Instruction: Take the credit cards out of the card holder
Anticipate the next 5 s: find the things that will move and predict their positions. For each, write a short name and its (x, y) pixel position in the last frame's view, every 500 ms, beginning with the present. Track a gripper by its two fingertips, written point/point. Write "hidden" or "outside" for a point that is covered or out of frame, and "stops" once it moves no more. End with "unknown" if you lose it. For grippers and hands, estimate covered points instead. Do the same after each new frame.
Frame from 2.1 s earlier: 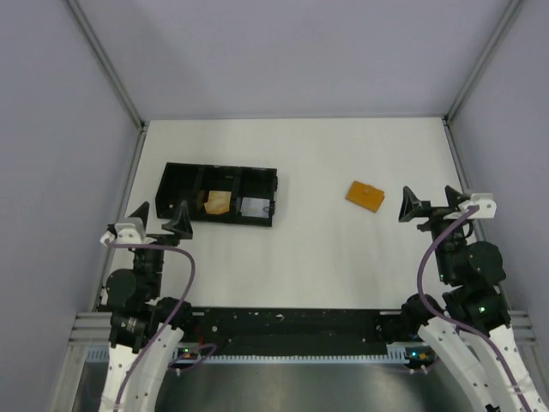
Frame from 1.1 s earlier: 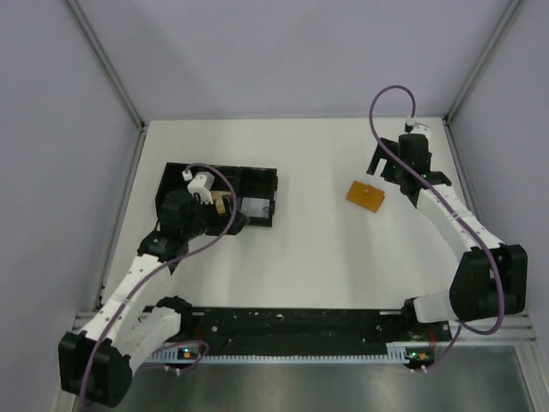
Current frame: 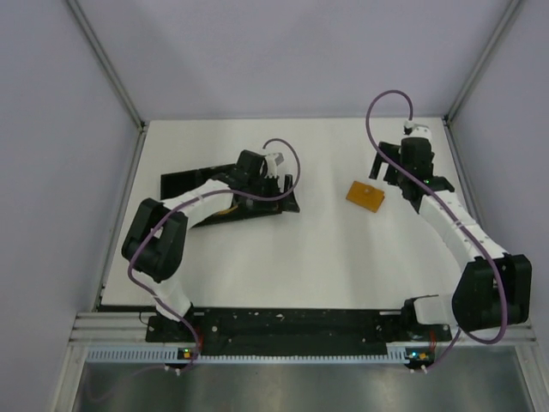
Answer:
orange card holder: (365, 196) (365, 196) (364, 198) (353, 213) (320, 245) (309, 253) stops
robot's left gripper: (277, 208)/(298, 210) (238, 179)/(265, 186) (191, 192)/(223, 198) (190, 191)/(223, 197) (236, 210)/(262, 215) (269, 251)/(290, 246) (283, 255)/(300, 249) (296, 254)/(304, 250) (300, 250)/(300, 250) stops
robot's right gripper: (375, 169)/(405, 175) (361, 170)/(388, 171) (353, 184)/(378, 185) (353, 204)/(366, 206) (322, 241)/(331, 242) (316, 244)/(328, 243) (316, 257)/(322, 256) (315, 260)/(320, 259) (312, 255)/(322, 253) (308, 245)/(317, 243) (310, 250)/(316, 249)

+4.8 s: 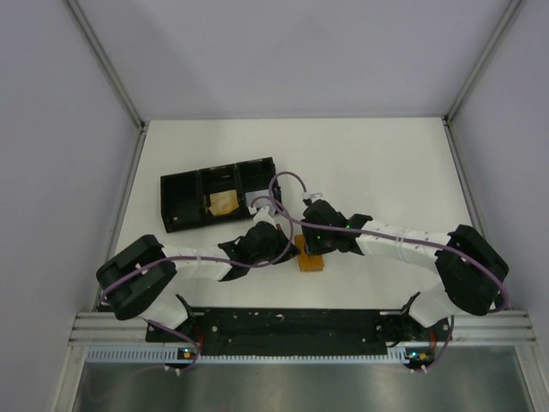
orange card holder: (309, 253) (307, 252) (304, 251) (304, 251) (304, 251) (304, 247) (302, 245) (305, 243) (307, 242) (310, 241) (313, 237)
robot's left gripper: (299, 251)/(299, 251) (297, 250)/(297, 250) (293, 250)/(293, 250) (292, 249)/(292, 249) (292, 249)/(292, 249) (293, 244)/(293, 244) (281, 233)/(306, 239) (288, 240)/(315, 250) (289, 243)/(316, 254) (288, 244)/(315, 255) (283, 240)/(306, 247)
robot's right gripper: (306, 250)/(315, 248) (313, 248)/(313, 248) (341, 246)/(342, 246) (312, 241)/(331, 238) (314, 246)/(327, 244) (325, 245)/(325, 245) stops

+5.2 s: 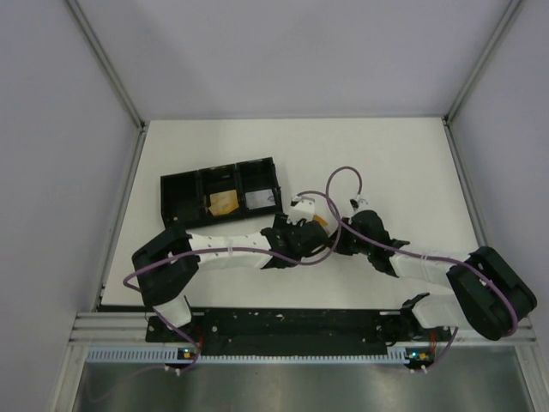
robot's left gripper: (280, 233)/(302, 238) (280, 216)/(301, 222) (297, 209)/(314, 219) (321, 226)/(322, 226) (310, 219)/(310, 219) (276, 243)/(276, 243) (281, 255)/(281, 255) (284, 241)/(305, 240) (289, 245)/(309, 243) (281, 243)/(298, 241) (289, 245)/(291, 245)
robot's right gripper: (326, 242)/(326, 242) (324, 248)/(324, 248) (324, 250)/(324, 250) (326, 255)/(326, 255) (327, 248)/(327, 248) (337, 237)/(337, 237) (335, 230)/(345, 228) (328, 231)/(333, 231) (315, 233)/(317, 233) (294, 238)/(295, 237) (293, 246)/(294, 245)

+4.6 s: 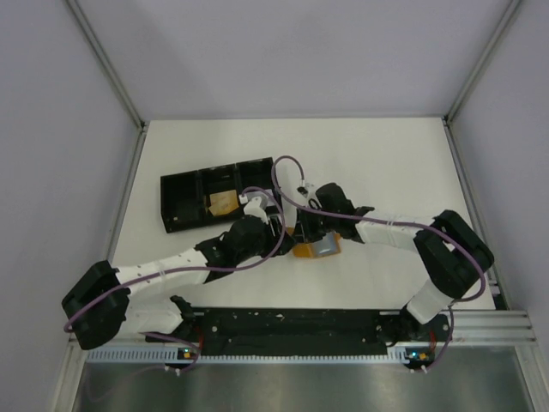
robot's left gripper: (284, 243)/(295, 241) (290, 248)/(292, 248) (298, 250)/(299, 250) (306, 249)/(306, 249) (306, 257)/(306, 257) (303, 255)/(303, 255) (300, 254)/(300, 254) (299, 254)/(299, 254) (298, 254)/(298, 254) (294, 254)/(294, 254) (293, 255)/(293, 255)
robot's right gripper: (290, 241)/(292, 240) (295, 244)/(297, 243) (298, 238)/(299, 237) (298, 242)/(299, 242) (299, 240)/(299, 240) (321, 237)/(330, 237) (326, 236)/(337, 236) (326, 239)/(335, 239) (317, 241)/(324, 241) (290, 246)/(301, 242) (317, 236)/(332, 234)

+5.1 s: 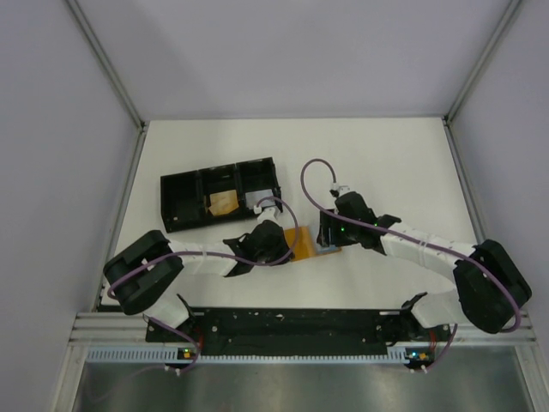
robot's left gripper: (293, 255)/(293, 255) (293, 255)/(293, 255) (293, 255)/(293, 255) (293, 255)/(293, 255) (293, 255)/(293, 255) (293, 255)/(293, 255) (293, 255)/(293, 255) (285, 258)/(285, 258) (272, 251)/(272, 251) (279, 241)/(279, 241) (309, 225)/(309, 225)
robot's right gripper: (319, 240)/(334, 238) (317, 244)/(332, 242) (311, 245)/(323, 244) (313, 245)/(326, 243) (319, 244)/(334, 242) (317, 247)/(329, 245) (305, 247)/(316, 245) (290, 247)/(300, 245) (278, 249)/(288, 245) (289, 231)/(300, 227) (317, 236)/(326, 235)

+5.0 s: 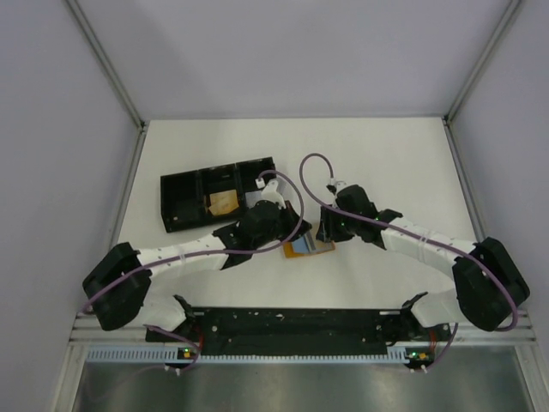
robot's left gripper: (310, 226)/(310, 226) (294, 250)/(294, 250) (292, 251)/(292, 251) (292, 251)/(292, 251) (292, 251)/(292, 251) (292, 251)/(292, 251) (289, 253)/(289, 253) (281, 254)/(281, 254) (274, 249)/(274, 249) (280, 247)/(280, 247) (282, 247)/(282, 247)
robot's right gripper: (318, 237)/(326, 235) (318, 241)/(325, 240) (316, 243)/(323, 243) (315, 243)/(323, 242) (317, 244)/(326, 243) (315, 245)/(321, 245) (298, 247)/(303, 246) (292, 247)/(301, 245) (293, 244)/(300, 243) (291, 242)/(298, 241) (297, 242)/(297, 242)

